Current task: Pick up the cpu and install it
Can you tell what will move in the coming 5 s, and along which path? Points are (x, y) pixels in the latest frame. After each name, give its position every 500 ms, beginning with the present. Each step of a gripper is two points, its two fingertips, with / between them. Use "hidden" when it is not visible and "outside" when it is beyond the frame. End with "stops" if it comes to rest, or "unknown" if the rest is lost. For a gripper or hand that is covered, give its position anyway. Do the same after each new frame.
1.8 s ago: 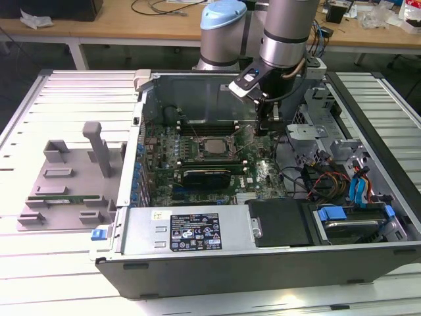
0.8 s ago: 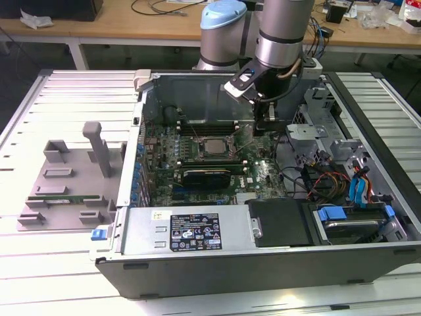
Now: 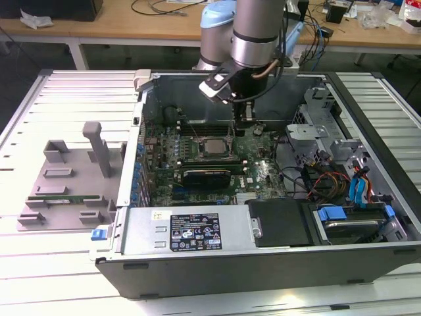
metal CPU socket lever: (232, 142) (222, 149) (218, 152) stops
gripper: (240, 136)/(240, 135) (225, 136)/(225, 136) stops

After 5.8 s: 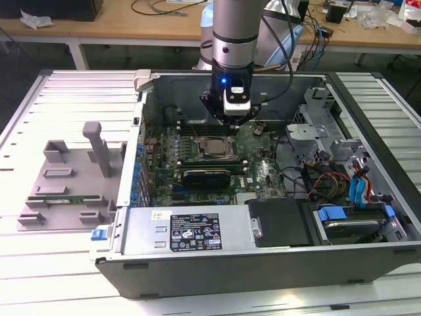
gripper: (228, 134)/(227, 134) (228, 134)/(227, 134) (228, 134)/(227, 134) (228, 133)/(227, 133) (228, 133)/(227, 133) (227, 134)/(227, 134) (223, 136)/(223, 136) (219, 137)/(219, 137) (218, 137)/(218, 137) (212, 137)/(212, 137) (210, 141)/(210, 141)

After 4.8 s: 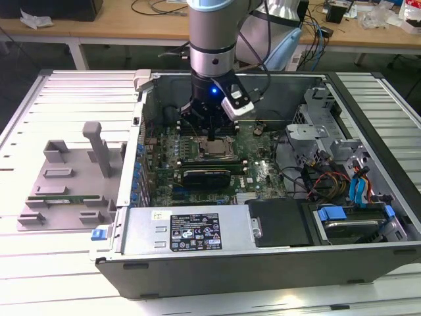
gripper: (211, 139)/(211, 139) (207, 143)/(207, 143) (205, 147)/(205, 147) stops

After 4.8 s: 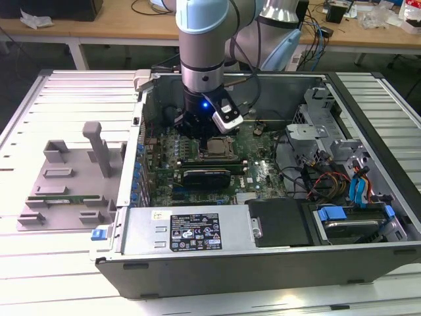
gripper: (204, 148)/(204, 148) (204, 148)/(204, 148) (204, 148)/(204, 148) (204, 147)/(204, 147) (205, 142)/(204, 142) (205, 140)/(205, 141) (211, 140)/(211, 140) (217, 140)/(217, 140) (218, 136)/(217, 136) stops

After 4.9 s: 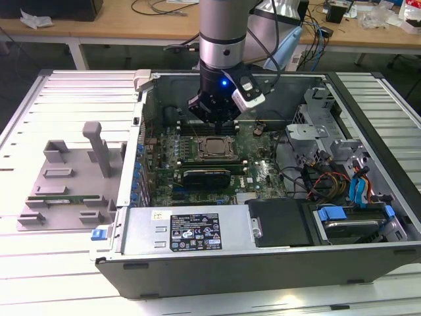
gripper: (218, 134)/(218, 134) (218, 134)/(218, 134) (218, 134)/(218, 134) (217, 134)/(217, 134) (215, 134)/(215, 134) (212, 134)/(212, 134) (210, 134)/(210, 134) (207, 134)/(206, 134) (203, 134)/(203, 134) (201, 134)/(201, 134) (197, 134)/(197, 134)

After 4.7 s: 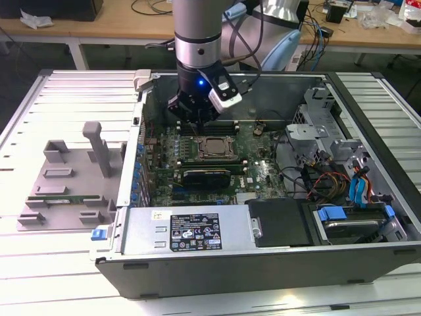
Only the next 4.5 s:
gripper: (200, 134)/(200, 134) (197, 134)/(197, 134) (197, 130)/(197, 130) (191, 131)/(190, 131) (186, 131)/(186, 131) (186, 128)/(185, 128) (185, 128)/(184, 128) (184, 126)/(184, 126) (183, 124)/(183, 124) (181, 122)/(181, 122)

